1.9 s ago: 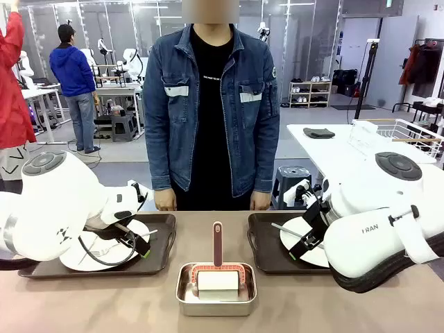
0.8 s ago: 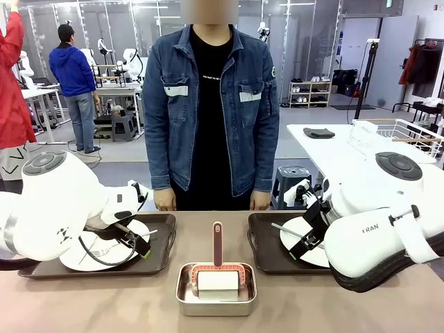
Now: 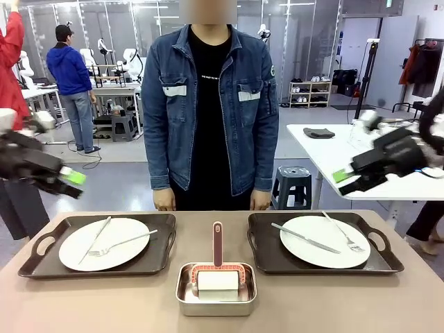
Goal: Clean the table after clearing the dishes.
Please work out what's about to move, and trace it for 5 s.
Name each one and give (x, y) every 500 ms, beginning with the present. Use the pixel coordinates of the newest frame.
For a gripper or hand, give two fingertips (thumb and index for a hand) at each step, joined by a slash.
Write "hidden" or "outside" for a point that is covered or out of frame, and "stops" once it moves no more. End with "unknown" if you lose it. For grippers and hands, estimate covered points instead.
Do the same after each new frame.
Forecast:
dark brown tray: (101, 246) (101, 246) (101, 246) (108, 242) (141, 223) (174, 205) (272, 167) (323, 149) (330, 151) (335, 151) (337, 151)
white plate: (105, 243) (105, 243) (105, 243) (111, 240) (141, 221) (172, 202) (271, 164) (320, 148) (328, 149) (333, 149) (335, 149)
silver knife: (95, 239) (95, 239) (95, 239) (101, 236) (130, 218) (159, 201) (280, 162) (320, 144) (327, 145) (331, 146) (334, 146)
silver fork: (121, 243) (121, 243) (121, 243) (127, 240) (156, 220) (186, 201) (261, 165) (315, 150) (324, 151) (331, 151) (334, 151)
hand on the left: (174, 209)/(170, 214) (173, 209)/(169, 214) (114, 209)/(107, 214) (72, 207)/(63, 213) (96, 200)/(87, 207) (121, 194)/(112, 200) (226, 172)/(219, 178) (307, 161)/(300, 166) (328, 160)/(322, 165) (335, 156)/(330, 163) (335, 150)/(332, 156)
hand on the right: (252, 208)/(256, 214) (250, 208)/(255, 214) (217, 206)/(222, 215) (192, 203)/(199, 213) (204, 193)/(211, 200) (216, 184)/(224, 188) (273, 153)/(280, 154) (298, 138)/(304, 136) outside outside outside
robot's left gripper: (79, 182)/(79, 195) outside outside outside outside outside outside (85, 142)/(74, 147) (192, 190)/(183, 179) (195, 206)/(188, 193) (195, 209)/(190, 194)
robot's right gripper: (342, 193)/(337, 179) outside outside outside stops

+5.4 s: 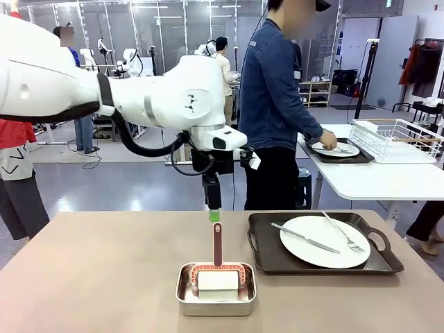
pink lint roller: (218, 266) (218, 266) (218, 266) (218, 267) (218, 260) (206, 217) (175, 190) (169, 197) (160, 212) (159, 241) (147, 253)
silver knife: (335, 146) (338, 130) (341, 115) (340, 110) (337, 113) (348, 108) (368, 111) (375, 121) stops
silver fork: (334, 151) (334, 149) (335, 147) (335, 146) (335, 146) (335, 146) (335, 146) (335, 146) (339, 147) (337, 131) (332, 124)
dark gray cloth: (316, 133) (323, 121) (329, 109) (335, 109) (335, 116) (318, 119) (311, 120) (307, 126) hidden (328, 128) (333, 126)
hand on the left: (335, 144)/(332, 149) (338, 128)/(335, 133) (341, 112)/(339, 117) (337, 108)/(335, 113) (331, 111)/(329, 117) (350, 108)/(347, 114) (371, 110)/(368, 116) (358, 129)/(354, 135) (337, 142)/(332, 147) (340, 124)/(336, 130) (330, 120)/(327, 126)
robot's left gripper: (214, 221)/(211, 204) (220, 239)/(217, 223) (221, 253)/(218, 238) (221, 250)/(219, 243) (220, 246)/(219, 244) (209, 192)/(205, 190) (157, 175)/(150, 176) (160, 177)/(153, 179) (147, 194)/(142, 198) (147, 229)/(143, 234) (133, 241)/(131, 246)

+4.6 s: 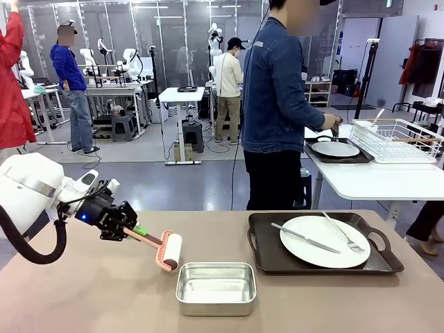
pink lint roller: (159, 248) (144, 254) (90, 255) (36, 258) (8, 256) (6, 246) (4, 236) (12, 234) (54, 233) (96, 232) (110, 234)
white plate: (335, 149) (335, 149) (335, 149) (335, 149) (335, 149) (335, 149) (334, 149) (333, 139) (338, 136) (343, 132) (343, 129)
silver fork: (336, 127) (332, 123) (339, 115) (355, 112) (367, 121) (367, 123) stops
dark gray cloth: (328, 128) (334, 126) (332, 119) (323, 122) (314, 124) (318, 127) (322, 130) (334, 128) (337, 125) (340, 122) (343, 118)
hand on the left: (341, 119)/(337, 125) (327, 120)/(324, 126) (333, 114)/(330, 121) (359, 111)/(355, 118) (372, 117)/(367, 124) (360, 133)/(356, 139) (347, 148)/(344, 154) (340, 137)/(334, 143) (342, 130)/(337, 137) (344, 124)/(339, 131) (345, 121)/(340, 129)
robot's left gripper: (146, 233)/(142, 238) (129, 242)/(126, 247) (74, 245)/(72, 250) (11, 248)/(8, 254) outside outside outside outside (39, 182)/(35, 182) (89, 207)/(89, 203) (105, 210)/(106, 205)

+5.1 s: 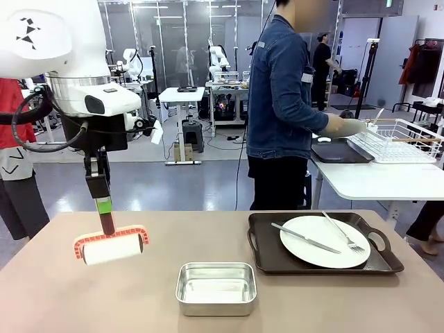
pink lint roller: (110, 234) (169, 230) (207, 244) (216, 259) (213, 266) stops
white plate: (342, 128) (385, 92) (406, 114) (404, 128) (411, 128) stops
dark gray cloth: (343, 117) (320, 130) hidden hidden (309, 127) (320, 130) stops
hand on the left: (345, 121)/(340, 129) (385, 95)/(379, 102) (412, 101)/(416, 105) (412, 112)/(418, 116) (382, 135)/(373, 143) (259, 180)/(264, 186) (273, 178)/(278, 182) (286, 176)/(291, 178) (266, 180)/(273, 182) (219, 187)/(221, 191) (172, 195)/(169, 200)
hand on the right: outside outside outside outside outside (309, 132)/(318, 121) outside outside outside outside (266, 185)/(269, 190)
robot's left gripper: (106, 211)/(106, 206) (165, 208)/(167, 203) (208, 225)/(210, 221) (218, 239)/(220, 235) (216, 248)/(217, 245) (214, 242)/(215, 238) (214, 231)/(216, 221) (214, 232)/(216, 219) (214, 232)/(216, 219) (196, 195)/(192, 189) (107, 128)/(102, 146)

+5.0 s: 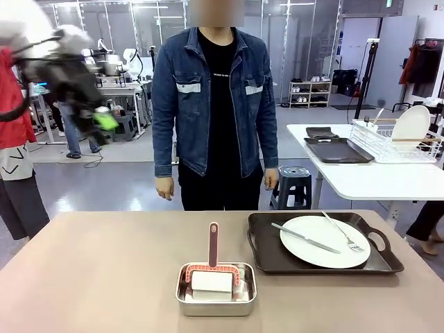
dark brown tray: (323, 243) (323, 243) (323, 243) (323, 243) (312, 237) (276, 216) (283, 180) (312, 148) (326, 144) (336, 148) (337, 149)
white plate: (325, 241) (325, 241) (325, 241) (325, 241) (315, 235) (282, 211) (287, 176) (312, 144) (324, 137) (332, 145) (333, 146)
silver knife: (306, 239) (306, 239) (306, 239) (306, 239) (300, 234) (273, 212) (278, 178) (310, 147) (323, 141) (332, 148) (333, 149)
silver fork: (344, 234) (344, 234) (344, 234) (344, 234) (332, 226) (291, 201) (289, 168) (309, 139) (320, 134) (327, 143) (328, 144)
hand on the left: (172, 195)/(169, 200) (192, 199)/(190, 205) (219, 203)/(217, 208) (244, 214)/(239, 223) (242, 218)/(238, 225) (217, 207)/(215, 216) (237, 181)/(232, 187) (288, 154)/(281, 160) (318, 147)/(312, 153) (330, 153)/(324, 159) (330, 152)/(324, 158)
hand on the right: (266, 185)/(269, 190) (268, 207)/(273, 213) (302, 208)/(307, 214) (359, 221)/(372, 223) (339, 213)/(348, 213) (291, 189)/(301, 189) (280, 160)/(288, 159) (291, 135)/(297, 133) (300, 130)/(305, 128) outside outside
robot's left gripper: (107, 128)/(102, 146) outside outside outside stops
robot's right gripper: outside outside outside outside outside outside outside outside (346, 159)/(333, 153) (277, 206)/(267, 218) (277, 208)/(267, 222)

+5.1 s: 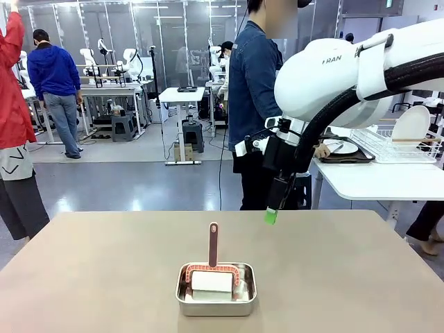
pink lint roller: (213, 266) (213, 266) (213, 266) (213, 266) (213, 266) (213, 267) (213, 268) (211, 263) (222, 240) (264, 221) (301, 235)
silver knife: (334, 149) (334, 149) (336, 148) (336, 147) hidden hidden hidden hidden hidden (367, 118) (365, 124)
dark gray cloth: (321, 133) (318, 133) (314, 134) hidden hidden hidden hidden hidden hidden (317, 115) hidden
hand on the left: (330, 152)/(324, 157) (337, 145)/(337, 148) (337, 146)/(342, 147) (337, 146)/(342, 146) outside outside outside outside outside (357, 120)/(356, 124) (331, 142)/(336, 144)
robot's right gripper: (277, 208)/(268, 221) (256, 210)/(251, 226) (225, 202)/(225, 216) (214, 215)/(214, 228) (210, 233)/(211, 244) (213, 245)/(213, 255) (213, 247)/(213, 253) (213, 248)/(212, 251) (213, 222)/(211, 224) (286, 197)/(281, 195) (315, 231)/(311, 228)

